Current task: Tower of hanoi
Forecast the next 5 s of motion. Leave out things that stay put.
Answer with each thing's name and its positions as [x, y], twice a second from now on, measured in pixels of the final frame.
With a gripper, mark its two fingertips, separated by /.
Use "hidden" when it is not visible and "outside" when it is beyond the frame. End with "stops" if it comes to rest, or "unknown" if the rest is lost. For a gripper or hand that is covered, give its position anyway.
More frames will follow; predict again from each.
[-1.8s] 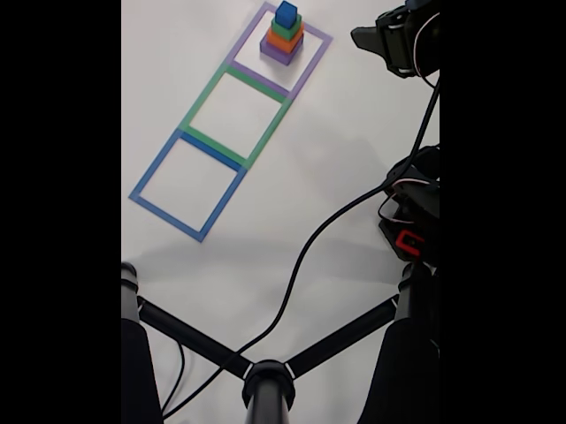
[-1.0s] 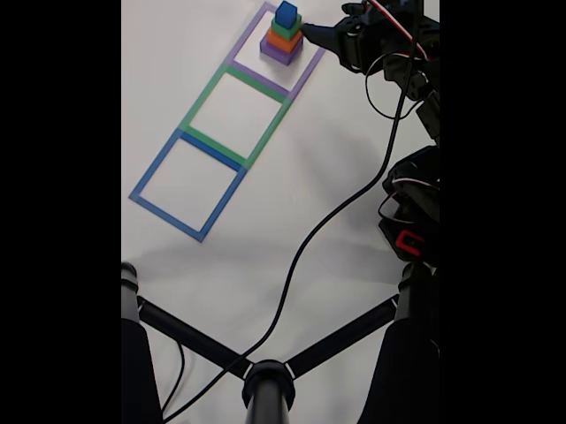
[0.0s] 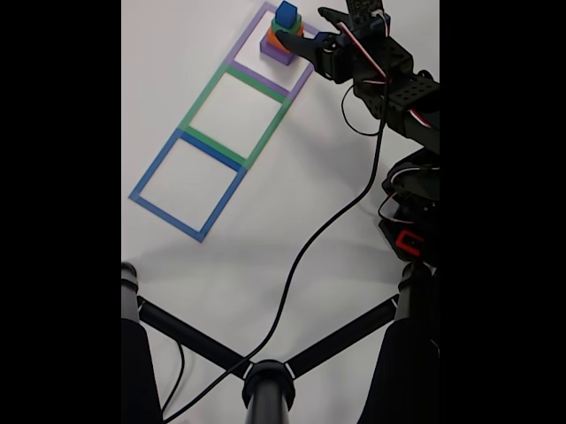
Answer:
small blue cube: [286, 15] [286, 15] [286, 15] [286, 15] [285, 15] [284, 15] [284, 14] hidden hidden hidden [310, 42]
black robot gripper: [276, 34]/[319, 10] [265, 34]/[307, 9] [260, 24]/[300, 0] [258, 25]/[298, 1] [260, 25]/[294, 4] [267, 18]/[289, 4] [270, 15]/[288, 3] [269, 3]/[285, 1] [293, 0]/[309, 0] [302, 19]/[319, 12] [296, 51]/[315, 31]

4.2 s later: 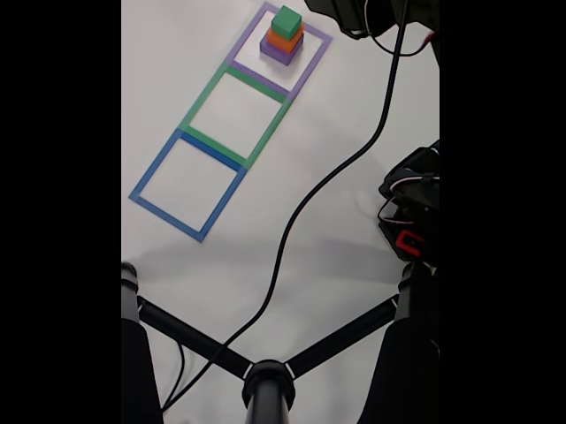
small blue cube: hidden hidden [301, 52] [280, 76] [259, 99] [245, 111] [242, 115] stops
black robot gripper: [305, 0]/[321, 0] [300, 32]/[317, 19] [288, 60]/[306, 40] [268, 83]/[283, 64] [247, 105]/[260, 88] [235, 116]/[246, 99] [229, 121]/[242, 102] [247, 111]/[260, 92] [279, 89]/[291, 75] [312, 68]/[322, 57] [348, 55]/[354, 48]

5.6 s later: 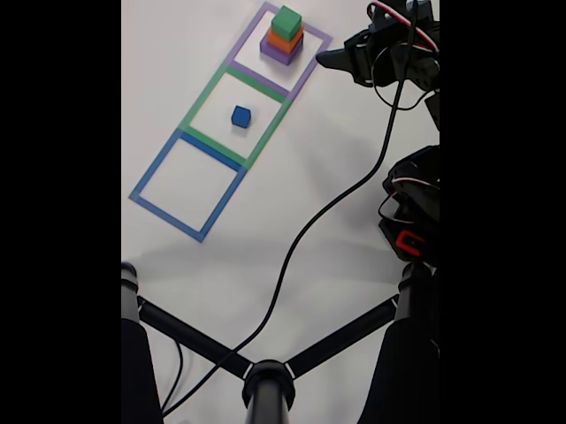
green cube: [287, 23] [287, 23] [287, 23] [287, 23] [287, 23] [287, 23] [287, 23] [288, 20] [291, 14] [295, 8] [299, 2]
black robot gripper: [317, 57]/[345, 42] [300, 50]/[336, 31] [284, 43]/[327, 20] [272, 35]/[318, 10] [265, 31]/[311, 5] [259, 34]/[304, 8] [260, 33]/[300, 10] [270, 26]/[298, 10] [276, 21]/[301, 7] [280, 17]/[304, 3] [284, 13]/[308, 0]

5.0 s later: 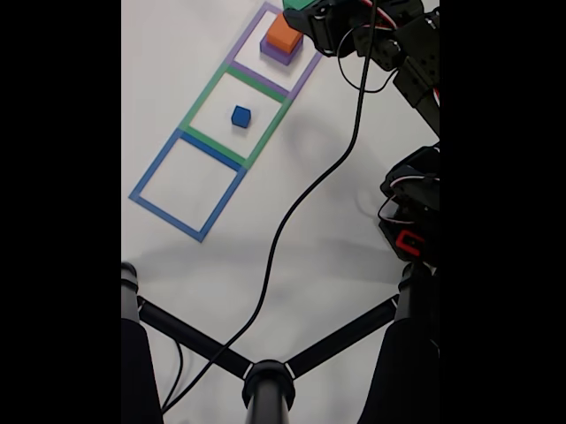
green cube: [299, 2] [303, 38] [306, 74] [284, 107] [245, 139] [213, 166] [206, 172] [198, 179] [193, 185] stops
black robot gripper: [284, 13]/[308, 0] [288, 53]/[311, 28] [293, 93]/[314, 57] [272, 126]/[290, 89] [236, 156]/[248, 123] [205, 181]/[212, 151] [197, 190]/[204, 158] [190, 199]/[196, 164] [182, 204]/[189, 167] [182, 186]/[190, 149] [230, 131]/[234, 119]

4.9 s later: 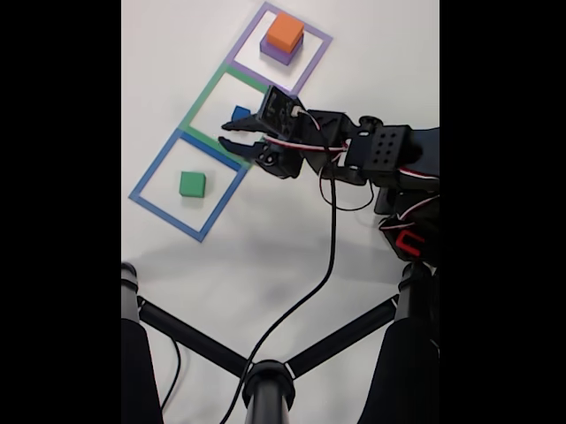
small blue cube: [241, 117] [241, 117] [241, 117] [241, 117] [241, 117] [241, 117] [241, 117] [241, 117] [241, 115] [244, 111] [238, 91]
black robot gripper: [218, 139]/[221, 126] [278, 100]/[284, 87] [288, 106]/[302, 87] [279, 121]/[302, 92] [245, 131]/[270, 95] [241, 141]/[264, 107] [233, 135]/[256, 102] [226, 134]/[246, 104] [229, 124]/[241, 104] [233, 118]/[244, 101] [228, 101]/[241, 80]

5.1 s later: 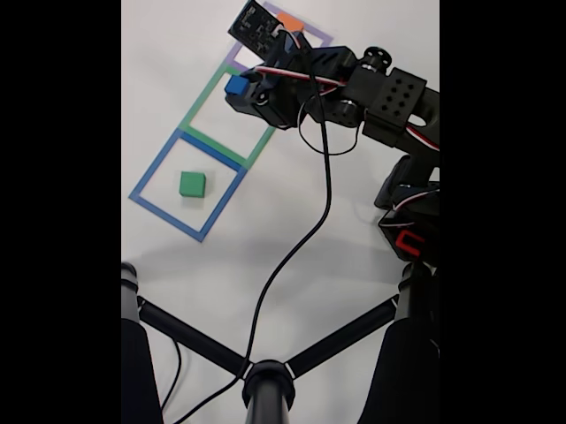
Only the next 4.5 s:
small blue cube: [237, 87] [284, 113] [271, 138] [225, 153] [209, 159] [196, 170] [188, 173] [188, 174] [185, 177] [184, 178]
black robot gripper: [226, 97]/[241, 75] [273, 129]/[284, 99] [261, 155]/[268, 124] [216, 165]/[223, 141] [199, 169]/[206, 147] [187, 181]/[192, 160] [179, 183]/[185, 163] [179, 184]/[184, 163] [178, 189]/[183, 164] [174, 197]/[181, 165]

